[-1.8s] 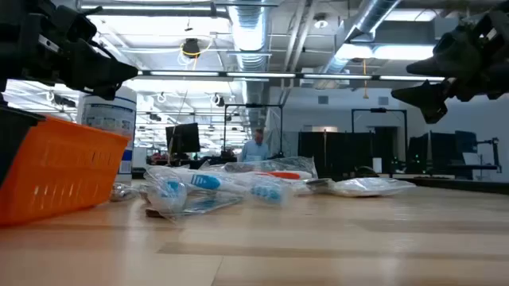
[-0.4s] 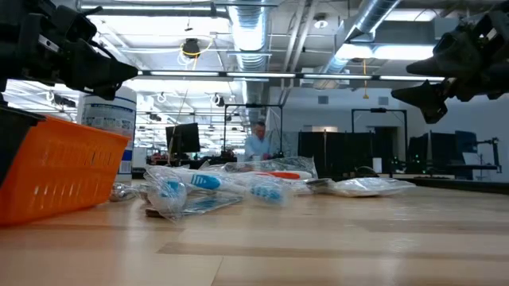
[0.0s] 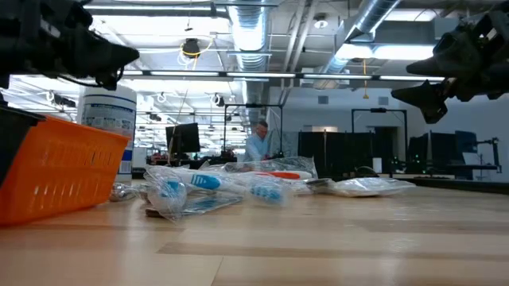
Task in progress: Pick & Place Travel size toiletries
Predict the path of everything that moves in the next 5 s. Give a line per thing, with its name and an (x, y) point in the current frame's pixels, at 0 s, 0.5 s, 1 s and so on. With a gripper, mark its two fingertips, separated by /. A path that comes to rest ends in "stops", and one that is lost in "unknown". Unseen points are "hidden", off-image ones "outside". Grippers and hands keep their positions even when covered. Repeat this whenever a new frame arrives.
robot's left gripper: (138, 54)/(138, 54) (150, 67)/(150, 66) (169, 97)/(169, 97) (173, 11)/(172, 10) outside outside outside outside outside stops
robot's right gripper: (406, 73)/(392, 96) (406, 73)/(392, 96) (406, 73)/(392, 96) (406, 73)/(392, 96) (405, 72)/(391, 94) outside outside outside (317, 85)/(312, 91) (293, 126)/(289, 127) (280, 136)/(278, 137)

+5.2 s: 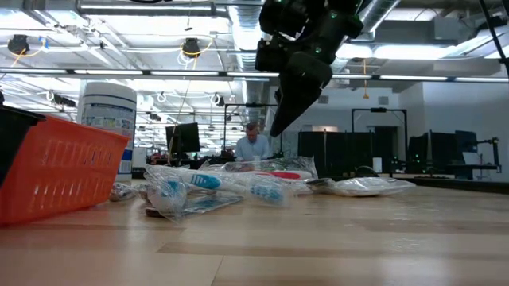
wrapped red and white toothbrush: (261, 172) (261, 172) (260, 171) (258, 169) (255, 167) (254, 149) (261, 70) (265, 6) (260, 5) (256, 3) (252, 2)
robot's right gripper: (274, 133)/(273, 135) (261, 121)/(259, 125) (267, 164)/(265, 163) (272, 178)/(269, 176) (270, 177)/(269, 177) (256, 147)/(256, 147) (257, 79)/(257, 79) outside outside outside outside

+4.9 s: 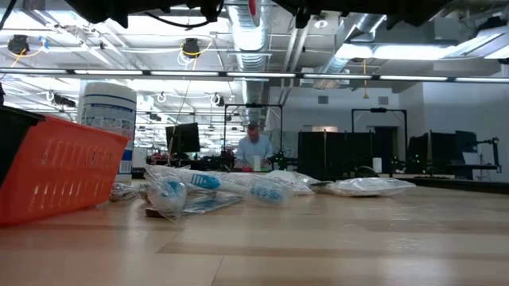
robot's right gripper: outside outside outside outside/(296, 9) (291, 10)/(292, 23) (287, 5)/(289, 18) outside/(288, 12) (286, 0)/(288, 14) stops

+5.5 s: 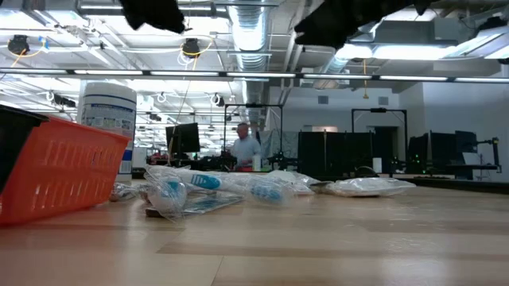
robot's left gripper: (187, 34)/(186, 27) (220, 50)/(221, 49) (244, 65)/(247, 63) (226, 55)/(229, 51) outside outside outside outside outside outside outside
robot's right gripper: (295, 31)/(296, 43) (301, 42)/(301, 54) (301, 44)/(302, 55) (289, 80)/(294, 85) (287, 82)/(291, 86) (288, 79)/(290, 84) (343, 145)/(343, 143) (345, 103)/(347, 104) (349, 92)/(349, 93) (347, 135)/(357, 147) (335, 154)/(362, 176)

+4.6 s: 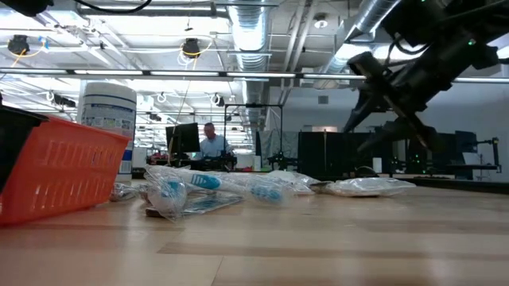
dark toiletry in clear wrapper: (317, 187) (317, 187) (315, 187) (315, 187) (315, 185) (314, 184) hidden hidden hidden hidden (207, 1)
white toiletry in crinkled wrapper: (288, 181) (288, 181) (288, 181) (288, 181) (288, 180) (287, 178) (282, 179) (276, 179) stops
robot's right gripper: (342, 134)/(358, 150) (327, 152)/(352, 175) (310, 166)/(334, 191) (307, 168)/(330, 192) (319, 180)/(324, 185) (318, 166)/(319, 166) (319, 77)/(319, 78) outside outside outside outside

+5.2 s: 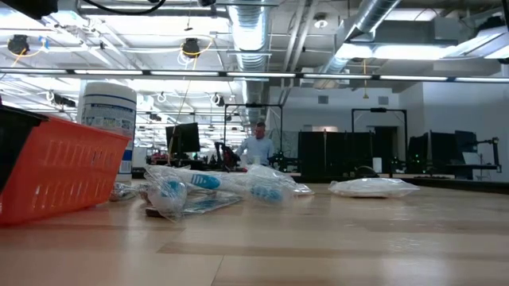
dark toiletry in clear wrapper: (207, 1) hidden (207, 1) (190, 5) (124, 20) (48, 37) hidden hidden hidden hidden hidden
robot's left gripper: outside outside outside outside outside outside outside outside outside outside (96, 30)/(89, 18)
robot's right gripper: outside outside outside outside outside outside outside outside outside outside/(271, 6) (283, 35)/(281, 47)

